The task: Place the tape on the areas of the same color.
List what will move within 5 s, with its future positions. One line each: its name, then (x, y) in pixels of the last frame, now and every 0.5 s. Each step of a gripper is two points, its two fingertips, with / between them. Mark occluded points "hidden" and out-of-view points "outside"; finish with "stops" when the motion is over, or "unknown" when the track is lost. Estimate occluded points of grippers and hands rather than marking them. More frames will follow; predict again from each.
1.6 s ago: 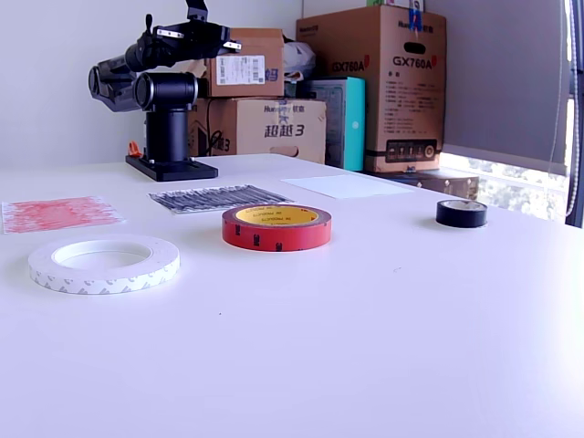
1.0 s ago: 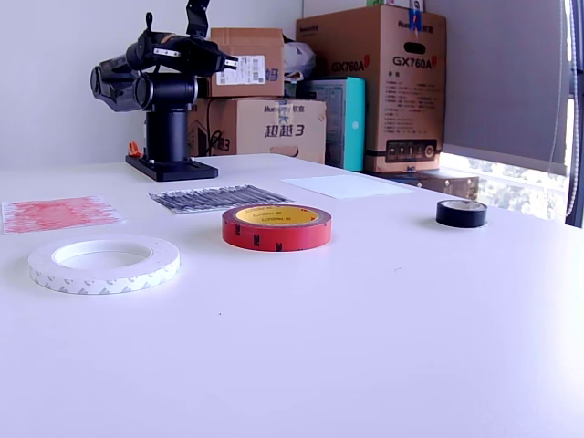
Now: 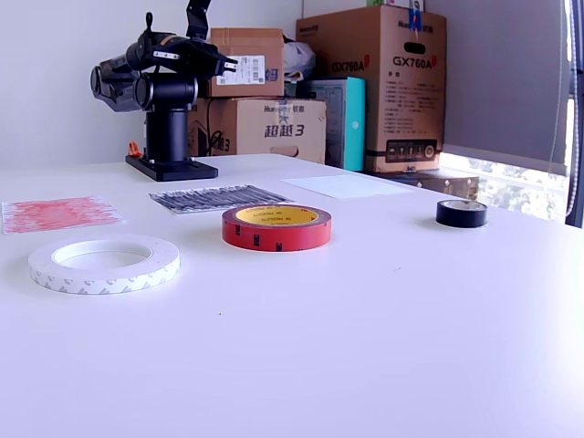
black robot gripper: (210, 72)/(214, 72) (211, 67)/(216, 67) (212, 62)/(217, 62) (214, 58)/(218, 58) outside outside outside (436, 96)/(445, 92) (430, 120)/(439, 117) (425, 145)/(441, 141) (426, 159)/(451, 153)

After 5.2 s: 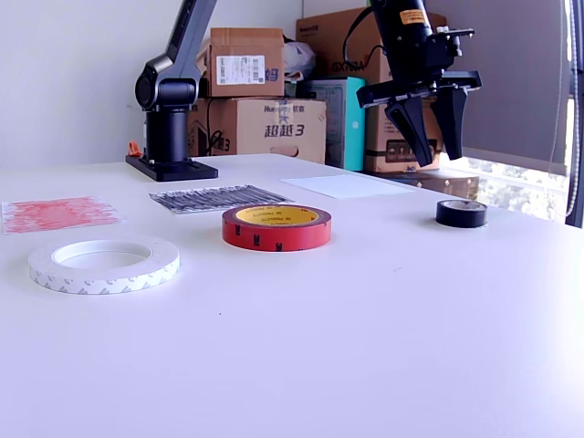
black tape roll: (462, 214) (462, 214) (462, 214) (462, 214) (459, 211) (454, 192) (422, 142) (355, 117) (267, 141) (180, 166) (194, 168)
black robot gripper: (426, 164)/(455, 158) (428, 186)/(456, 180) (432, 202)/(459, 196) (431, 212)/(457, 205) (430, 217)/(450, 212) (432, 200)/(444, 197) (402, 150)/(413, 147) (335, 124)/(346, 121) (246, 148)/(256, 146) (156, 172)/(166, 172) (170, 173)/(181, 173)

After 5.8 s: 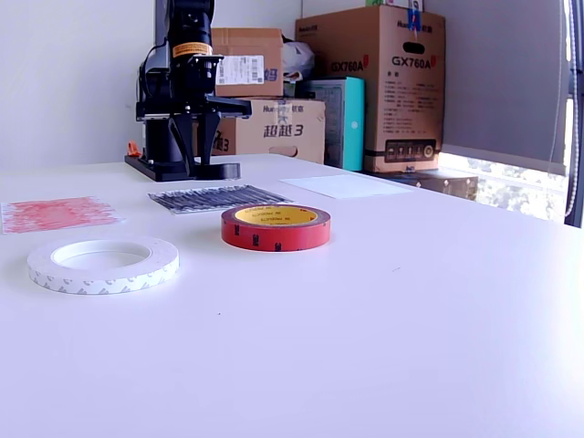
black tape roll: (217, 172) (217, 172) (217, 183) (208, 193) stops
black robot gripper: (192, 176)/(204, 175) (192, 176)/(204, 175) (193, 179)/(209, 178) (193, 169)/(216, 168) (185, 121)/(210, 120) (137, 56)/(165, 54) (57, 55)/(89, 51) (36, 120)/(69, 116) (38, 183)/(68, 182) (35, 201)/(69, 201) (32, 219)/(71, 221)

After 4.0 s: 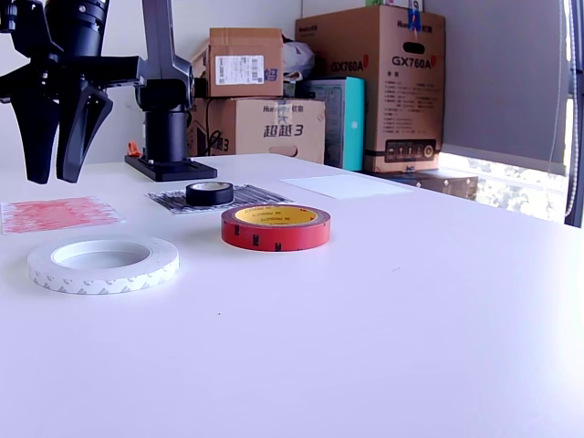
white tape roll: (104, 264) (104, 264) (104, 264) (102, 264) (95, 263) (88, 260) (85, 226) (136, 170) (261, 137) (387, 105) (418, 107)
black robot gripper: (38, 183)/(68, 182) (35, 201)/(69, 201) (32, 219)/(71, 221) (28, 236)/(70, 239) (20, 245)/(61, 250) (18, 250)/(52, 255) (21, 222)/(47, 226) (76, 171)/(101, 171) (217, 141)/(237, 139) (359, 112)/(373, 107) (395, 116)/(407, 110)

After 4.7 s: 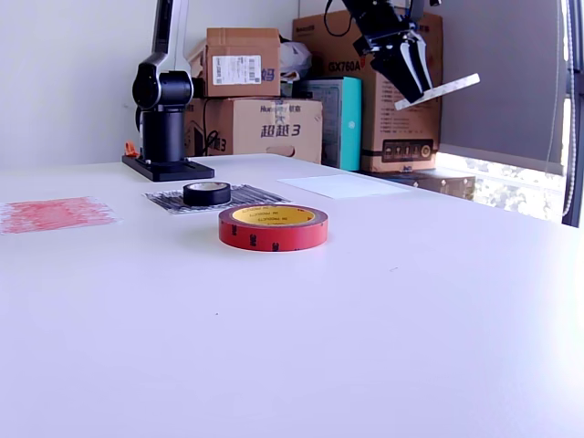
white tape roll: (437, 92) (404, 117) (372, 142) (346, 162) (347, 162) (343, 175) (341, 183) stops
black robot gripper: (415, 100)/(427, 94) (382, 126)/(394, 120) (349, 151)/(361, 147) (322, 172)/(334, 168) (323, 172)/(335, 168) (321, 172)/(335, 168) (323, 169)/(339, 165) (336, 130)/(359, 128) (273, 151)/(303, 149) (224, 171)/(259, 169) (190, 190)/(229, 187)

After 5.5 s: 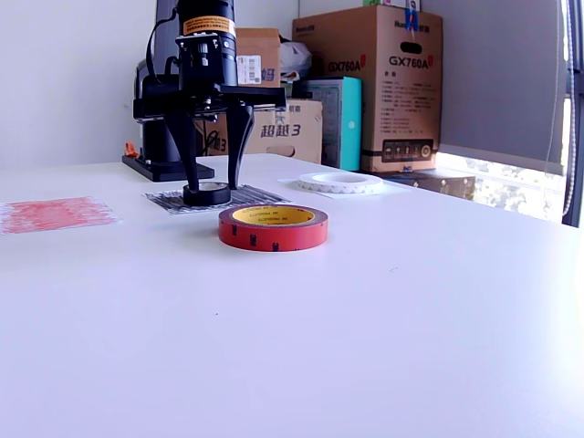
red tape roll: (276, 227) (276, 227) (276, 227) (266, 228) (276, 196) (273, 141) (121, 109) (46, 170) (34, 184) (43, 186) (45, 193)
black robot gripper: (194, 192)/(234, 189) (193, 206)/(233, 203) (203, 215)/(241, 213) (192, 225)/(231, 224) (209, 202)/(239, 199) (210, 156)/(233, 153) (70, 116)/(86, 117) (10, 171)/(24, 174) (1, 185)/(14, 187) (9, 187)/(22, 189) (11, 192)/(24, 195)

